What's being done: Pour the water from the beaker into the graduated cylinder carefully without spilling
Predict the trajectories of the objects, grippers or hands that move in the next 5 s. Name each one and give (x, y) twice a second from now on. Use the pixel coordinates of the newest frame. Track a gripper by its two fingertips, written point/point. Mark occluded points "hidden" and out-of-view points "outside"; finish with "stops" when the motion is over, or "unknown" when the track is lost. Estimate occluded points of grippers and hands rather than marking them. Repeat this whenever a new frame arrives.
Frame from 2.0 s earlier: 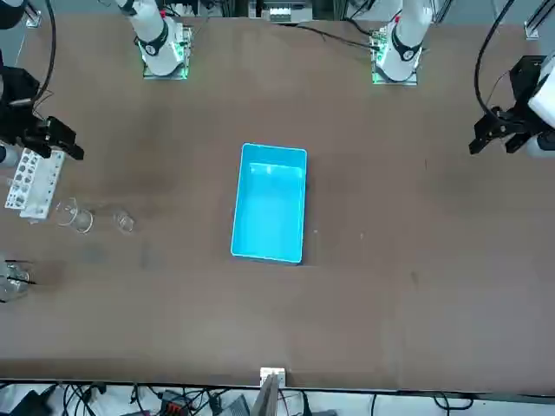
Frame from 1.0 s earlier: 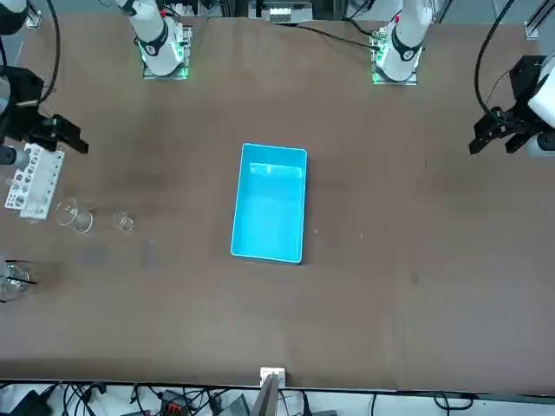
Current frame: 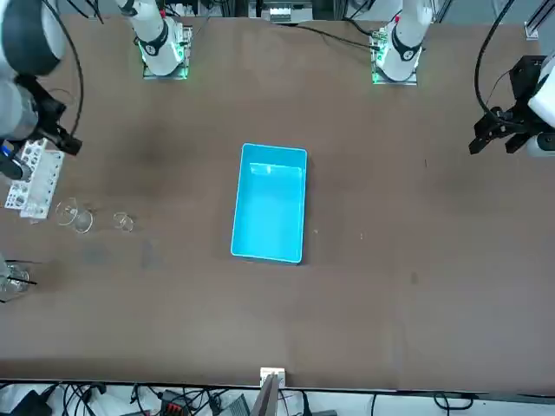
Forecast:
left gripper: (75, 153)/(50, 142) (94, 177)/(80, 161) (114, 198)/(104, 177) (134, 218)/(128, 194) (143, 231)/(139, 198) (133, 229)/(134, 198) (128, 231)/(131, 202) (124, 232)/(127, 203) (120, 233)/(122, 205) (116, 234)/(119, 206) (115, 231)/(117, 210)

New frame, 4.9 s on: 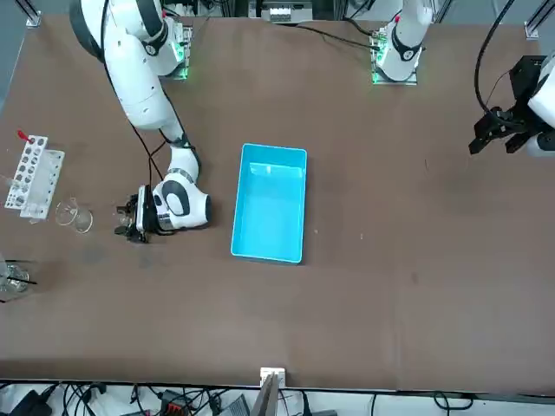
small glass beaker: (122, 220) (119, 218) (108, 213) (83, 206) (63, 203) (59, 201) (68, 198) (77, 192) (75, 192) (72, 192) (70, 195)
left gripper: (115, 231)/(117, 210) (112, 229)/(114, 208) (101, 225)/(105, 203) (76, 219)/(81, 195) (57, 216)/(63, 192) (57, 214)/(61, 189) (68, 212)/(72, 185) (75, 209)/(81, 181) (74, 208)/(76, 182) (72, 208)/(71, 184) (71, 211)/(70, 186)

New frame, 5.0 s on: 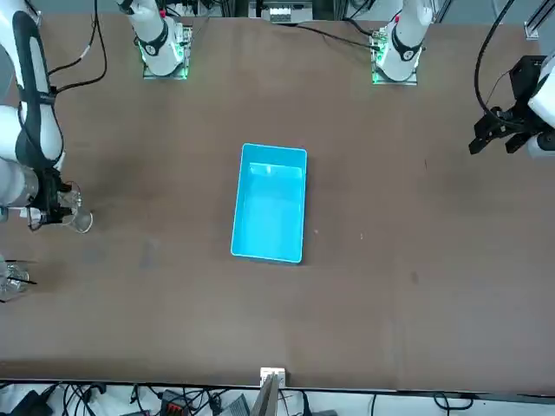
small glass beaker: (70, 195) (67, 201) (66, 202) (65, 204) (64, 205) (59, 202) (61, 201) (63, 205) (84, 208) (109, 213) (119, 218)
left gripper: (71, 211)/(70, 186) (70, 214)/(69, 190) (69, 215)/(69, 191) (68, 216)/(68, 192) (67, 215)/(66, 190) (59, 212)/(57, 188) (60, 213)/(63, 187) (59, 218)/(64, 193) (80, 221)/(84, 197) (106, 224)/(111, 200) (113, 230)/(117, 207)

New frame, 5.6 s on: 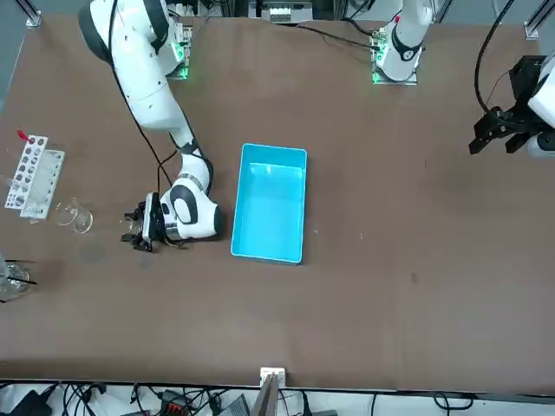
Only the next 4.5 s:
left gripper: (122, 237)/(125, 215) (126, 234)/(129, 212) (129, 234)/(132, 210) (131, 234)/(135, 208) (134, 233)/(139, 203) (128, 230)/(130, 202) (119, 227)/(117, 201) (110, 224)/(104, 201) (105, 196)/(86, 181) (101, 160)/(68, 153)

